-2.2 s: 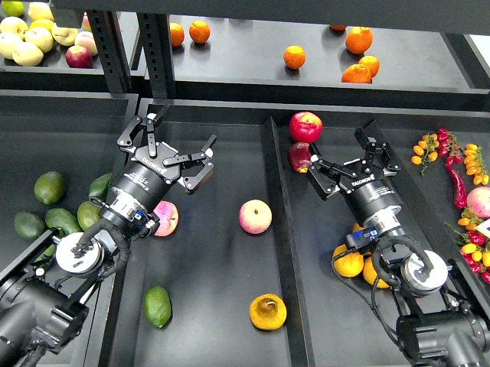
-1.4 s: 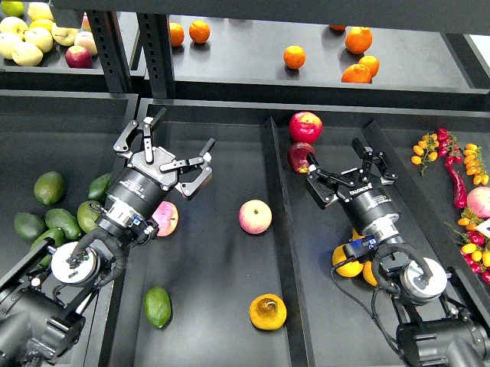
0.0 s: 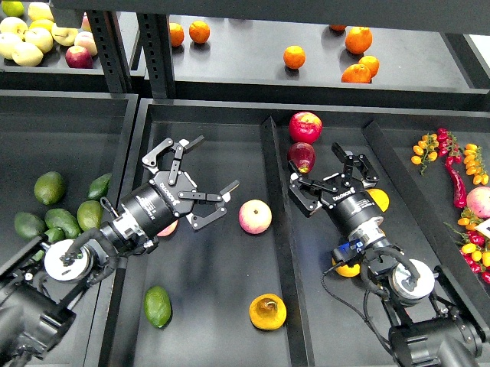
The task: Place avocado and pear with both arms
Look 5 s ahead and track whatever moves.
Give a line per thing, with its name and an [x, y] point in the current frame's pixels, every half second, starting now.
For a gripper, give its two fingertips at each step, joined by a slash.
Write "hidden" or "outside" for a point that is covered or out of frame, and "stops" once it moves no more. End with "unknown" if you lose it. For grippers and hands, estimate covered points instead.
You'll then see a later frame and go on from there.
robot's left gripper: [207, 140]/[240, 179] [213, 188]/[211, 236] [215, 214]/[188, 250] [178, 261]/[139, 281] [167, 279]/[127, 298] [176, 277]/[137, 294] [167, 283]/[128, 301] [169, 285]/[130, 302] [181, 283]/[144, 299] [176, 288]/[141, 303] [172, 295]/[148, 306]
robot's right gripper: [331, 158]/[292, 173] [332, 147]/[293, 162] [334, 137]/[294, 153] [331, 139]/[291, 154] [328, 141]/[289, 157] [328, 137]/[289, 153] [328, 137]/[289, 153] [327, 134]/[288, 151] stops

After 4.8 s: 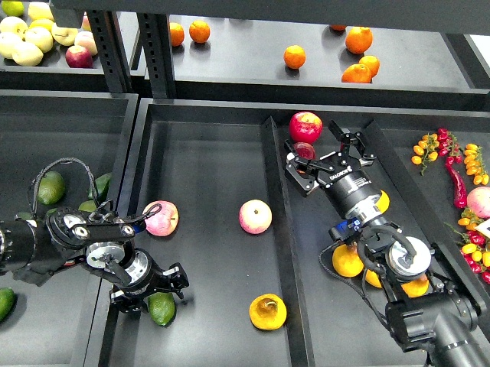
green avocado: [162, 306] [169, 313] [180, 305] [152, 249] [123, 230] [71, 224] [70, 228] [68, 239] [80, 245] stops
robot's left gripper: [173, 293]/[143, 306] [169, 306]/[159, 310] [183, 293]/[176, 296] [128, 222]/[122, 226] [74, 216]/[67, 222] [72, 220]/[63, 228] [66, 230]/[51, 242] [69, 226]/[45, 245] [78, 216]/[45, 243] [117, 149]/[102, 186] [170, 104]/[181, 150]
robot's right gripper: [328, 133]/[288, 150] [329, 133]/[289, 149] [329, 138]/[289, 154] [329, 142]/[289, 158] [328, 145]/[289, 162] [328, 152]/[289, 168] [326, 155]/[287, 171] [325, 156]/[286, 173] [326, 160]/[287, 177] [327, 170]/[288, 187] [333, 166]/[293, 182]

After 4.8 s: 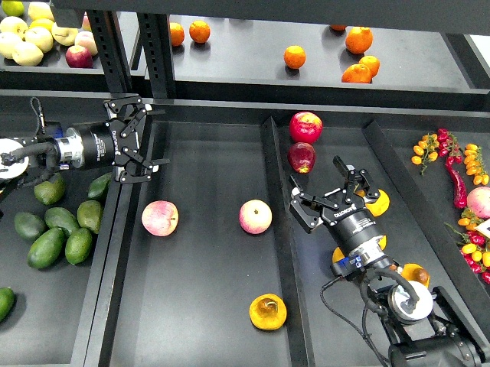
yellow pear: [268, 312] [268, 312] [268, 312] [268, 312] [268, 312] [268, 312] [268, 312] [267, 312] [266, 311] [262, 309] [275, 269]
robot's left gripper: [157, 123]/[157, 167] [204, 104]/[229, 146] [185, 114]/[216, 150] [163, 127]/[197, 158] [160, 121]/[196, 152] [162, 122]/[198, 153] [162, 123]/[198, 155] [162, 127]/[198, 158] [161, 133]/[197, 164] [161, 136]/[197, 167] [161, 138]/[196, 169]
robot's right gripper: [332, 168]/[293, 184] [338, 170]/[299, 188] [342, 186]/[309, 215] [311, 232]/[299, 277] [304, 268]/[306, 313] [287, 285]/[292, 329] [276, 291]/[279, 329] [272, 297]/[275, 327] [269, 300]/[270, 318] [262, 301]/[263, 313] [272, 257]/[272, 268]

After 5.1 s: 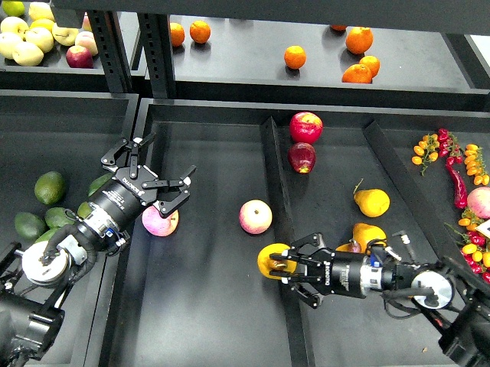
yellow pear: [277, 261] [308, 279] [339, 298] stops
robot's left gripper: [161, 139]/[196, 170] [168, 147]/[202, 179] [169, 148]/[203, 180] [169, 148]/[203, 180] [168, 153]/[202, 185] [166, 156]/[200, 187] [164, 145]/[201, 177] [169, 127]/[206, 161] [176, 116]/[211, 150] [174, 117]/[210, 150] [155, 116]/[194, 145]
robot's right gripper: [284, 253]/[283, 264] [345, 269]/[344, 281] [346, 290]/[346, 305] [353, 278]/[352, 314] [366, 193]/[350, 234] [351, 131]/[318, 161] [300, 140]/[266, 166] [300, 161]/[266, 187] [312, 163]/[276, 186] [316, 161]/[278, 184] [326, 157]/[287, 176]

